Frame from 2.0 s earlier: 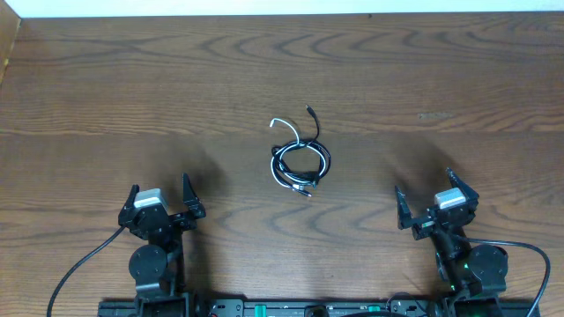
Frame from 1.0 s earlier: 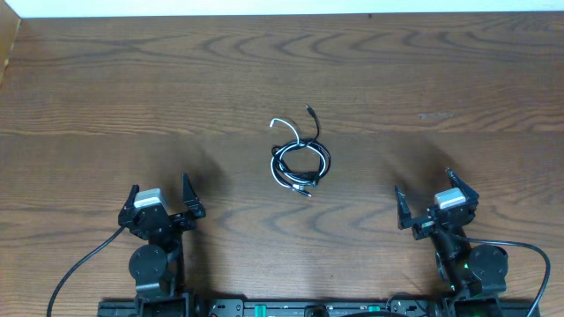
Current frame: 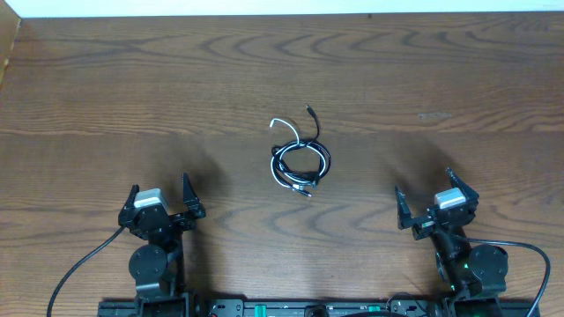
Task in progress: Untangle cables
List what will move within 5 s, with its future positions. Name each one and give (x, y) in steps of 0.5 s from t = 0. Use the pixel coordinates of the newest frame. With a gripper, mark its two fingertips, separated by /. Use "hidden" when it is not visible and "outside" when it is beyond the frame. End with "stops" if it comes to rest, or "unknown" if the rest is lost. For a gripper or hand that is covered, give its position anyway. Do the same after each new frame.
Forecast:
robot's left gripper: (139, 183)/(185, 175) (139, 183)/(185, 175) (139, 183)/(185, 175) (139, 183)/(185, 175) (152, 182)/(196, 178) (171, 165)/(214, 169) (179, 142)/(223, 150) (213, 125)/(255, 136) (256, 138)/(291, 151) (263, 161)/(286, 164) (270, 167)/(284, 166)
robot's right gripper: (397, 188)/(444, 172) (397, 188)/(444, 172) (397, 188)/(444, 172) (397, 188)/(444, 172) (391, 191)/(436, 172) (393, 191)/(439, 170) (384, 171)/(427, 147) (376, 140)/(415, 117) (367, 139)/(400, 119) (380, 129)/(407, 123) (380, 128)/(402, 126)

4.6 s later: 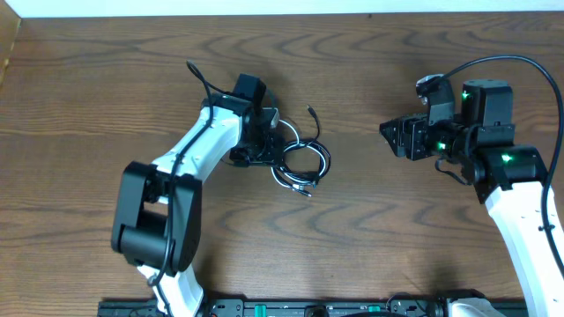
black cable: (302, 159) (305, 150) (309, 140) (309, 136) (301, 159) (294, 162) (293, 153) (303, 147) (316, 143) (331, 147) (334, 143)
white cable: (296, 159) (299, 149) (301, 138) (302, 133) (296, 151) (291, 157) (291, 144) (302, 137) (314, 133) (329, 142) (331, 138)
robot's left gripper: (264, 162)/(286, 164) (273, 166)/(285, 166) (288, 162)/(289, 161) (284, 137)/(286, 137) (280, 151)/(282, 151) (278, 152)/(280, 152) (278, 135)/(279, 136) (293, 123)/(295, 124) (303, 135)/(304, 135) (290, 145)/(291, 145) (282, 145)/(295, 147)
robot's right gripper: (381, 127)/(407, 122) (379, 128)/(401, 127) (378, 130)/(393, 132) (345, 109)/(355, 106) (304, 125)/(322, 123) (318, 138)/(331, 142) (312, 152)/(318, 152) (316, 139)/(327, 134) (329, 142)/(338, 142) (380, 153)/(380, 153) (352, 149)/(352, 149)

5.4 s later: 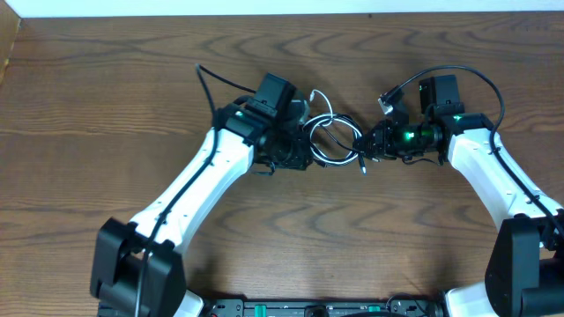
black cable: (336, 140) (336, 141) (336, 142) (335, 146) (340, 168) (337, 161) (345, 149) (347, 147) (340, 148) stops
white cable: (333, 136) (335, 137) (336, 137) (336, 137) (339, 159) (338, 152) (345, 149) (353, 150) (350, 145) stops
robot's left gripper: (300, 159)/(314, 161) (311, 155)/(330, 156) (326, 152)/(328, 152) (329, 149)/(331, 150) (332, 166)/(333, 167) (331, 159)/(332, 159) (318, 148)/(319, 148) (291, 146)/(294, 145) (281, 137)/(317, 140) (295, 134)/(327, 146) (291, 147)/(317, 157)
robot's right gripper: (355, 146)/(355, 146) (356, 147)/(356, 147) (358, 148)/(358, 148) (357, 144)/(368, 146) (341, 139)/(355, 132) (336, 144)/(352, 136) (373, 153)/(377, 154) (372, 151)/(372, 151) (365, 142)/(365, 142) stops

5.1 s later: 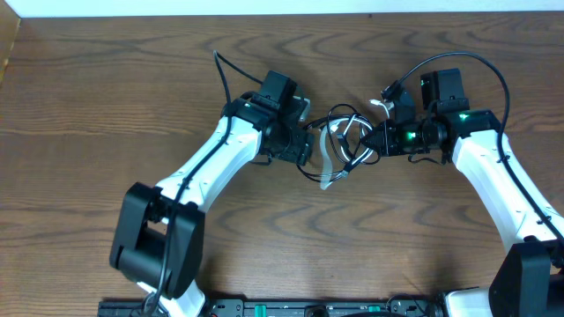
black cable: (339, 148) (335, 144) (292, 143) (269, 143) (295, 143) (308, 143) (323, 140) (359, 153) (369, 144) (363, 151) (360, 147)
white cable: (349, 144) (347, 144) (298, 151) (271, 155) (295, 154) (308, 156) (336, 161) (383, 171) (395, 154) (389, 158) (383, 159)
robot's left gripper: (287, 147)/(313, 156) (298, 149)/(300, 149) (273, 121)/(274, 121) (300, 117)/(302, 117) (319, 121)/(320, 121) (319, 121)/(320, 121) (271, 106)/(272, 106) (219, 122)/(220, 121) (248, 124)/(256, 123) (314, 130)/(331, 138) (352, 149)/(371, 161)
robot's right gripper: (365, 141)/(365, 141) (364, 143)/(364, 143) (422, 152)/(432, 156) (364, 133)/(377, 135) (323, 125)/(339, 130) (310, 135)/(315, 138) (365, 152)/(365, 152) (420, 148)/(420, 148) (393, 112)/(393, 112) (381, 119)/(381, 119) (382, 117)/(382, 117)

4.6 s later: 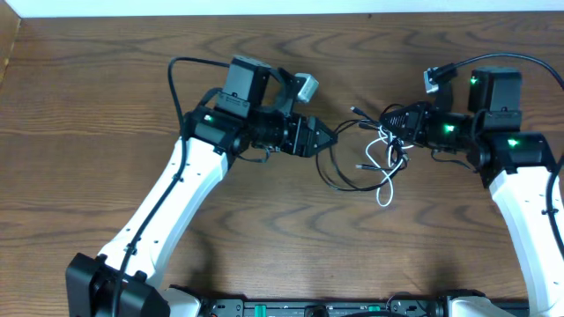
black cable: (361, 153) (359, 145) (355, 138) (354, 143) (354, 156) (345, 155) (349, 158) (344, 157) (315, 162) (308, 164) (308, 164)
white cable: (387, 159) (381, 159) (375, 158) (373, 160) (369, 166) (357, 166) (360, 171) (360, 173) (327, 176) (318, 176) (318, 176)
robot's left gripper: (321, 135)/(338, 143) (371, 148)/(391, 162) (381, 137)/(404, 151) (388, 141)/(389, 142) (381, 154)/(382, 155) (368, 147)/(369, 147) (363, 146)/(364, 147) (314, 148)/(315, 148) (267, 154)/(281, 155) (302, 155)/(317, 163) (339, 179)/(350, 189)
robot's right gripper: (381, 119)/(381, 119) (383, 114)/(383, 114) (378, 109)/(378, 109) (382, 111)/(382, 111) (398, 119)/(420, 132) (364, 143)/(383, 148) (371, 153)/(383, 157) (401, 162)/(401, 162) (388, 150)/(388, 150) (393, 148)/(399, 150) (393, 148)/(401, 150)

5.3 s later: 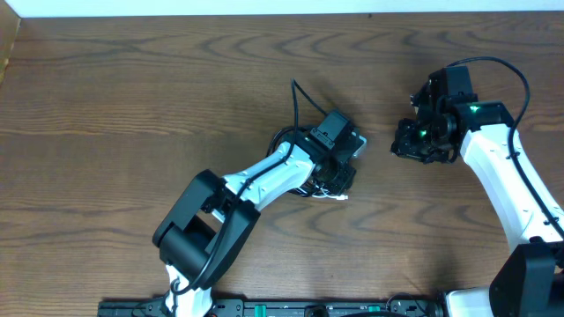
black cable: (308, 164) (318, 163) (320, 156) (317, 145) (316, 141) (317, 140) (319, 146) (324, 137) (352, 142) (375, 160) (379, 160)
white cable: (318, 176) (330, 177) (329, 169) (319, 155) (315, 149) (320, 148) (331, 154) (342, 147) (373, 151) (398, 158) (402, 157)
robot's left gripper: (341, 180)/(353, 190) (341, 182)/(343, 183) (348, 154)/(349, 154) (331, 143)/(332, 143) (331, 143)/(332, 143) (301, 121)/(302, 121) (244, 103)/(245, 103) (218, 128)/(219, 128) (187, 130)/(188, 130) (242, 137)/(264, 140) (316, 143)/(333, 160)
robot's right gripper: (393, 148)/(401, 150) (393, 148)/(401, 150) (371, 142)/(379, 143) (346, 130)/(355, 131) (328, 128)/(341, 132) (359, 156)/(360, 157) (397, 160)/(397, 160) (391, 117)/(391, 117) (454, 124)/(454, 124) (418, 127)/(418, 127) (409, 126)/(409, 126)

